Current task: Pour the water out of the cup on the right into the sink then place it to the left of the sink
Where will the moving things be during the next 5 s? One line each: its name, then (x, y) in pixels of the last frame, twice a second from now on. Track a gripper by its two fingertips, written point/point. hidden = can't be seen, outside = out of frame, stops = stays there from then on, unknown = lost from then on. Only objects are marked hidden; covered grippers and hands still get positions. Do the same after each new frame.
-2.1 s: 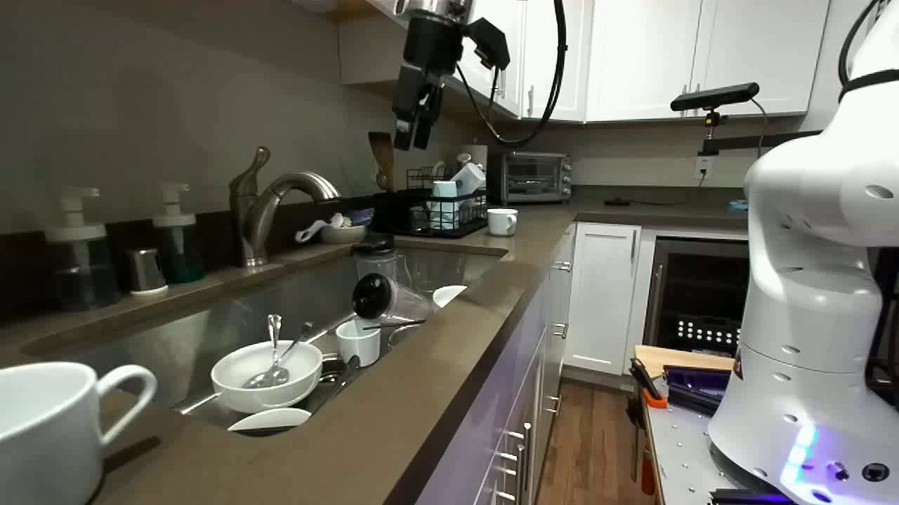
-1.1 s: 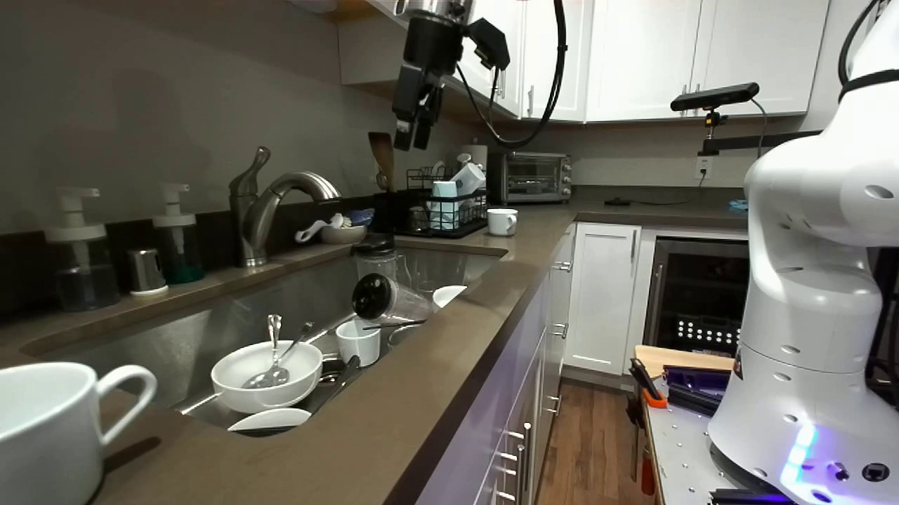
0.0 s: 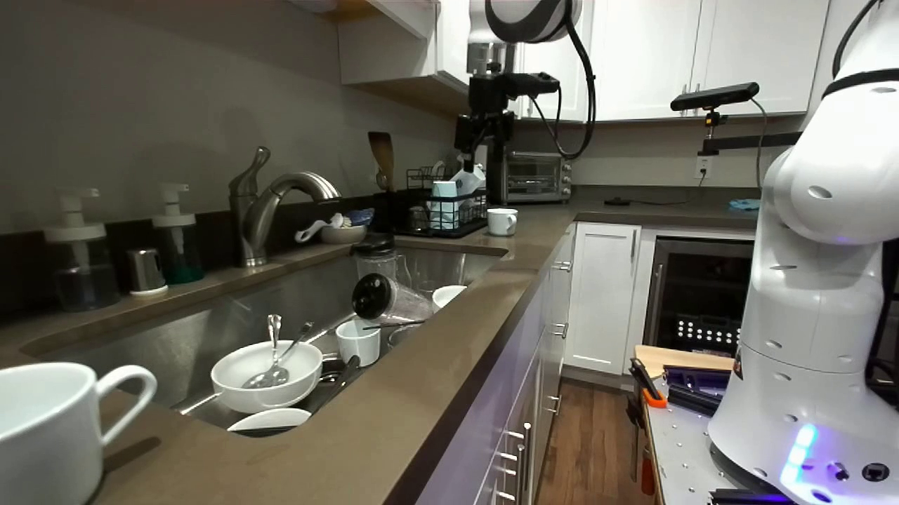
gripper: (496, 164)/(469, 172) (525, 174)/(495, 182) (540, 183)/(508, 189) (535, 193)/(503, 197) (534, 207)/(502, 209) (533, 208)/(502, 210) (533, 214)/(501, 217) (528, 215)/(498, 215) (531, 219)/(501, 219) (529, 221)/(499, 221) (524, 223)/(495, 223)

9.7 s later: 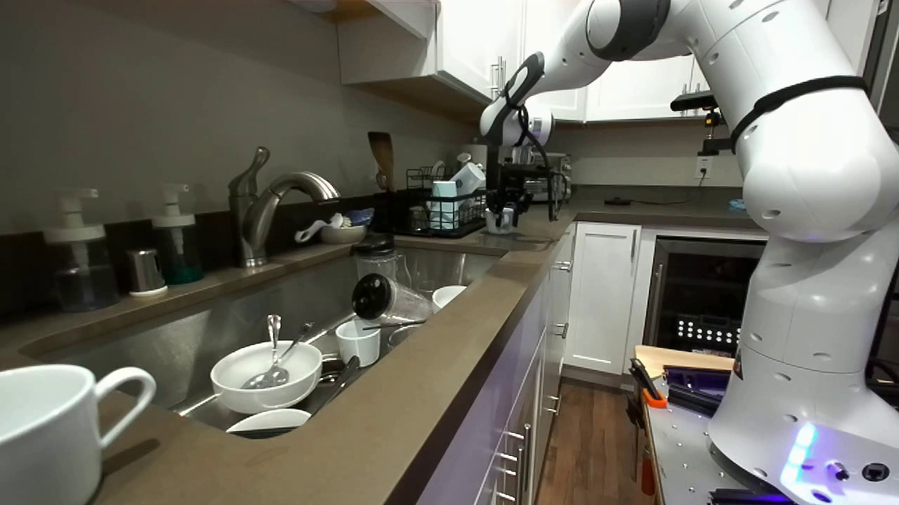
white cup: (500, 222) (501, 221) (501, 221) (504, 219) (506, 212) (509, 206) (511, 206) (511, 207) (508, 219) (502, 221) (492, 224)
gripper: (514, 226)/(499, 227) (509, 226)/(504, 226) (509, 226)/(505, 226) (515, 224)/(510, 224) (518, 217)/(513, 217) (520, 211)/(515, 210) (524, 212)/(519, 211) (524, 212)/(519, 211) (522, 223)/(517, 223) (519, 229)/(515, 229) (513, 228)/(510, 228)

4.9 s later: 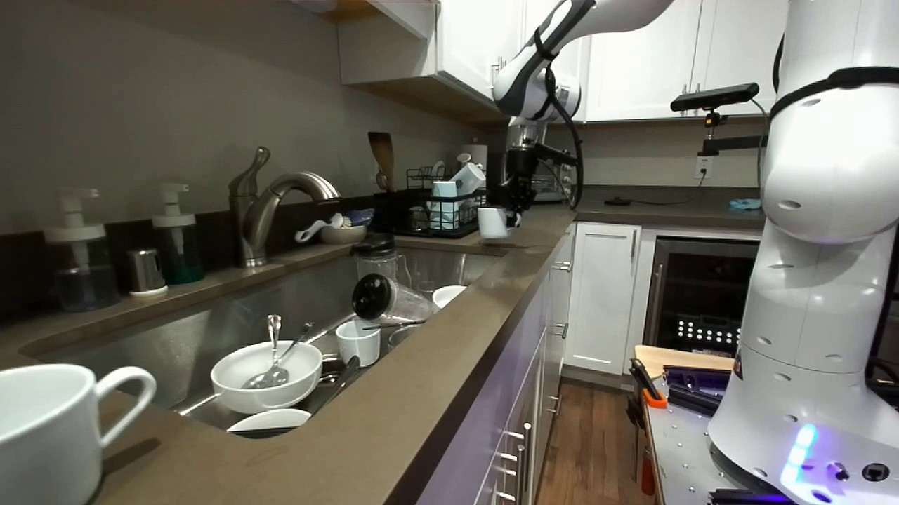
white cup: (494, 223) (476, 230) (467, 233) (457, 235) (446, 233) (437, 233) (429, 237) (421, 240) (418, 244) (405, 242) (385, 228)
gripper: (515, 228)/(511, 227) (496, 234)/(494, 234) (490, 237)/(489, 237) (485, 237)/(484, 238) (467, 230)/(468, 232) (467, 225)/(471, 228) (450, 230)/(456, 232) (431, 225)/(438, 228) (431, 227)/(437, 230) (410, 221)/(418, 224) (379, 200)/(388, 201)

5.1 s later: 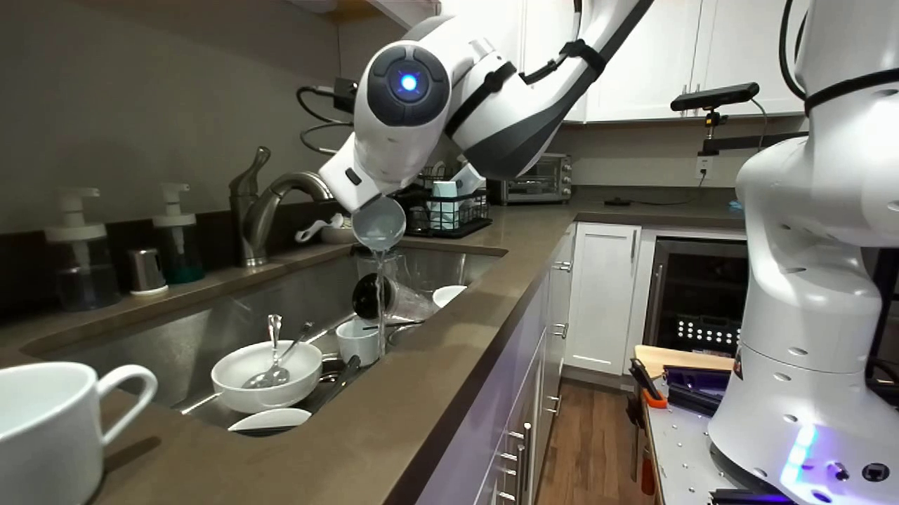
white cup: (379, 223) (383, 221) (387, 219) (390, 215) (389, 226) (377, 254) (348, 267) (327, 273) (309, 277) (292, 280) (291, 281)
gripper: (373, 192)/(381, 194) (369, 188)/(377, 189) (374, 191)/(382, 192) (381, 182)/(389, 183) (380, 195)/(388, 195) (370, 230)/(379, 230) (342, 241)/(353, 243) (320, 253)/(331, 256) (292, 253)/(305, 256) stops

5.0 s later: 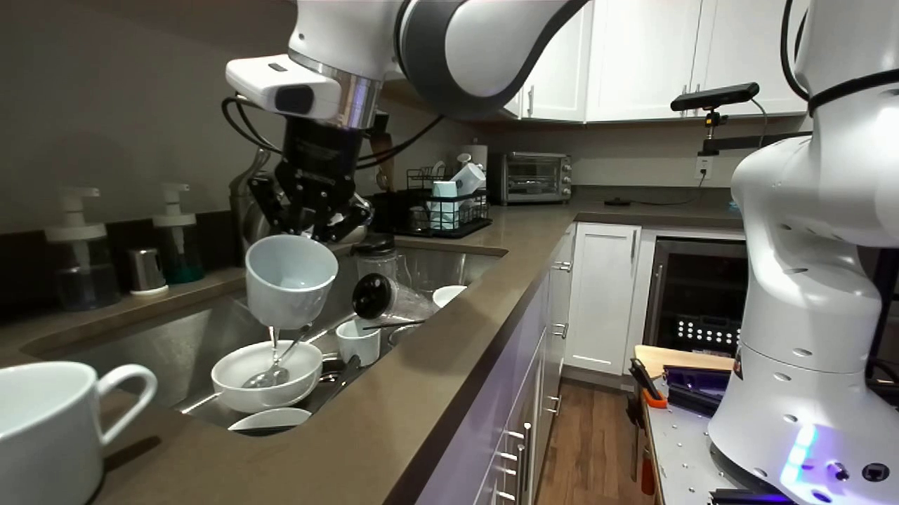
white cup: (291, 281) (284, 300) (225, 311) (156, 326) (137, 330) (133, 333) (123, 328) (89, 332) (45, 359) (27, 377) (15, 385)
white cup: (53, 436) (53, 436) (53, 436) (53, 436) (53, 436) (53, 436) (53, 436) (53, 436) (42, 441) (38, 443) (34, 445)
gripper: (295, 259)/(308, 262) (292, 277)/(305, 279) (242, 287)/(256, 291) (184, 304)/(199, 307) (165, 303)/(180, 307) (167, 304)/(181, 307) (178, 299)/(193, 302) (131, 291)/(148, 294) (104, 340)/(121, 343) (75, 352)/(92, 355) (85, 357)/(103, 358)

